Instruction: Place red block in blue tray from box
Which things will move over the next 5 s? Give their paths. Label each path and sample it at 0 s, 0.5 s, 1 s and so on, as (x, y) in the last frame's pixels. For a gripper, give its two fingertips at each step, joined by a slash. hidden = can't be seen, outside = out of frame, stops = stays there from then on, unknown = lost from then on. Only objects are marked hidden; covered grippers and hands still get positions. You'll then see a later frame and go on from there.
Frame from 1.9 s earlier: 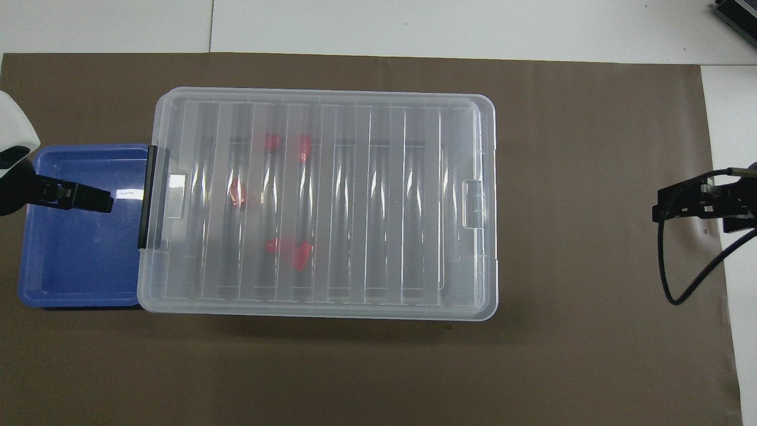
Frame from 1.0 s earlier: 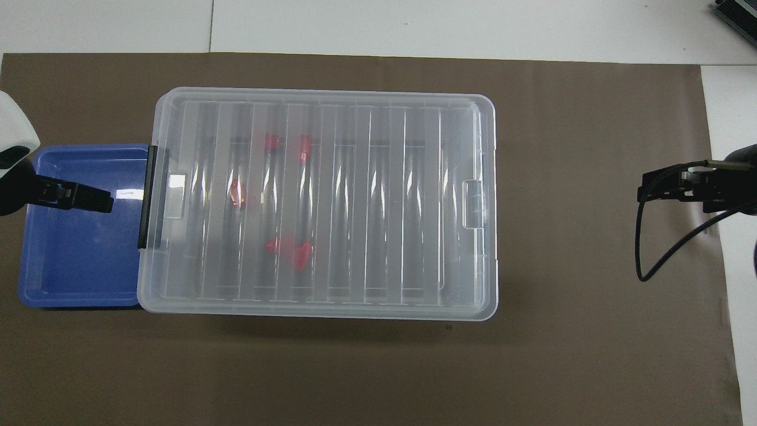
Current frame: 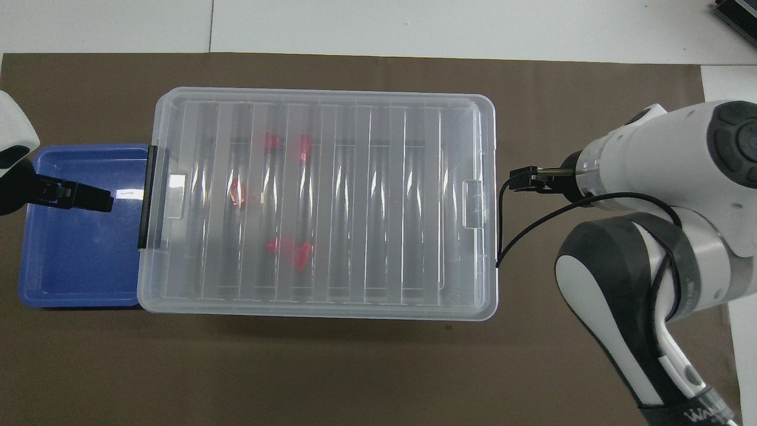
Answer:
clear plastic box lid: (322, 202) (322, 202) (322, 202) (345, 202) (396, 202) (433, 203) (454, 204) stops
robot's left gripper: (105, 202)/(43, 194) (105, 201)/(43, 193) (91, 197)/(26, 189) (87, 214)/(22, 206) (137, 224)/(71, 222) (215, 193)/(160, 201) (238, 179)/(190, 191) (243, 179)/(199, 193) (255, 185)/(215, 200) stops
robot's right gripper: (572, 189)/(520, 185) (528, 186)/(479, 186) (530, 192)/(482, 191) (555, 193)/(507, 190) (606, 189)/(558, 189) (641, 188)/(593, 189) (665, 191)/(617, 193) (671, 189)/(622, 191) (672, 191)/(619, 192) (693, 205)/(631, 207) (714, 185)/(648, 186)

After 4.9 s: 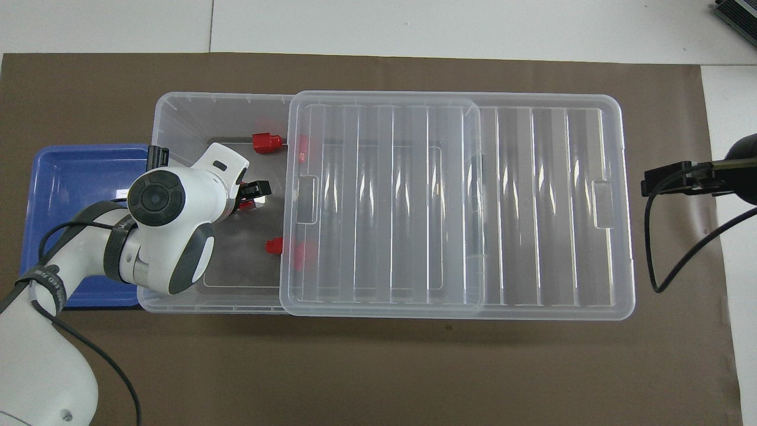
red block: (242, 198) (244, 196) (236, 191) (218, 189) (141, 183) (24, 170) (62, 193) (99, 215) (113, 210) stops
robot's left gripper: (259, 189)/(219, 200) (250, 192)/(231, 197) (246, 192)/(231, 196) (227, 181)/(210, 185) (163, 183)/(141, 185) (33, 174)/(10, 172) (76, 194)/(58, 191) (103, 221)/(87, 219) (118, 213)/(102, 213) (123, 215)/(107, 215) (125, 213)/(109, 212)
robot's right gripper: (713, 188)/(647, 189) (716, 194)/(650, 194) (717, 203)/(651, 203) (716, 203)/(650, 200) (716, 202)/(650, 197) (716, 202)/(650, 197) (716, 202)/(650, 197) (691, 188)/(658, 185) (656, 173)/(656, 173) (645, 165)/(645, 165) (640, 164)/(640, 164)

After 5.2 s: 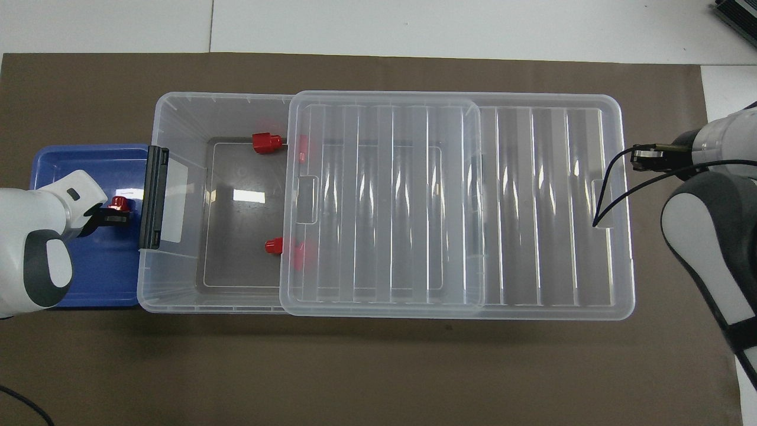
clear plastic box lid: (457, 205) (448, 205) (421, 205) (386, 204) (352, 204) (335, 204) (326, 204) stops
robot's left gripper: (126, 214)/(108, 212) (137, 217)/(95, 213) (105, 207)/(58, 201) (64, 202)/(3, 192) (74, 209)/(11, 199) (159, 211)/(96, 202) (188, 217)/(125, 207) (194, 217)/(131, 208) (184, 214)/(121, 207) (148, 206)/(83, 204) (139, 204)/(74, 204)
robot's right gripper: (639, 164)/(638, 164) (621, 168)/(620, 168) (592, 175)/(592, 175) (557, 182)/(557, 182) (524, 191)/(524, 191) (515, 194)/(515, 194) (504, 199)/(503, 199) (502, 199)/(502, 199) (529, 196)/(529, 196) (630, 190)/(593, 188) (695, 187)/(633, 182)

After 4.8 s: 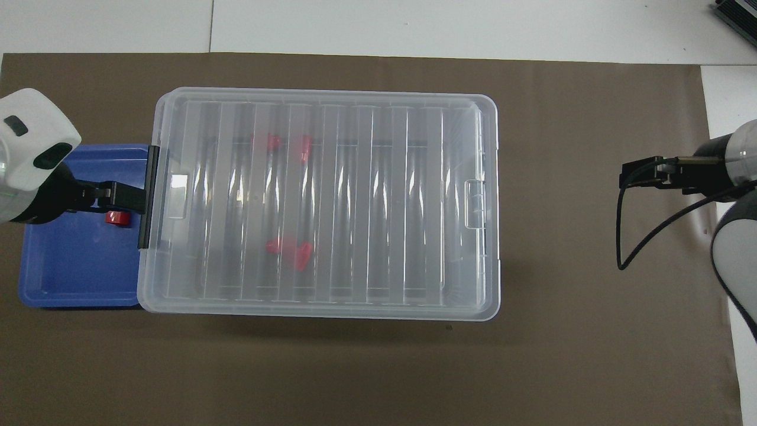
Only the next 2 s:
robot's right gripper: (683, 187)/(624, 182) (711, 198)/(646, 193) (724, 207)/(657, 202) stops

